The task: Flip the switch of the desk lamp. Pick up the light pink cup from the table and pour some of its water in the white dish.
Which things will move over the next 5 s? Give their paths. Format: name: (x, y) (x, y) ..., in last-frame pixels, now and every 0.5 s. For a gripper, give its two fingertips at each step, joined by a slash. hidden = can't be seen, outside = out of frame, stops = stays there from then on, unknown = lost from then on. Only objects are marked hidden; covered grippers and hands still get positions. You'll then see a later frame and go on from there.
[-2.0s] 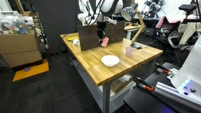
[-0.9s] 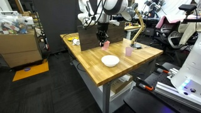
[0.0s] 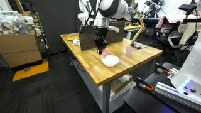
gripper: (99, 53)/(100, 54) (96, 53)/(97, 54) (100, 53)/(100, 54) (99, 52)/(100, 53) (101, 51)/(102, 52) (101, 50)/(101, 51) (102, 51)/(102, 52) (102, 52)/(103, 52) (102, 51)/(103, 52) (101, 51)/(102, 51) (101, 50)/(102, 50)

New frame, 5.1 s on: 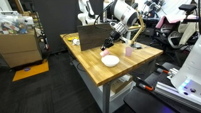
light pink cup with handle: (105, 53) (105, 53) (109, 53) (113, 53) (118, 53) (121, 51) (124, 49) (124, 54) (126, 59) (126, 61) (125, 61)
gripper: (101, 50)/(102, 50) (102, 50)/(102, 50) (103, 51)/(104, 52) (105, 51)/(106, 51) (114, 52)/(115, 53) (117, 48)/(118, 49) (119, 49)/(120, 50) (121, 54)/(121, 54) (121, 59)/(121, 60) (121, 60)/(121, 61) (118, 56)/(118, 59)

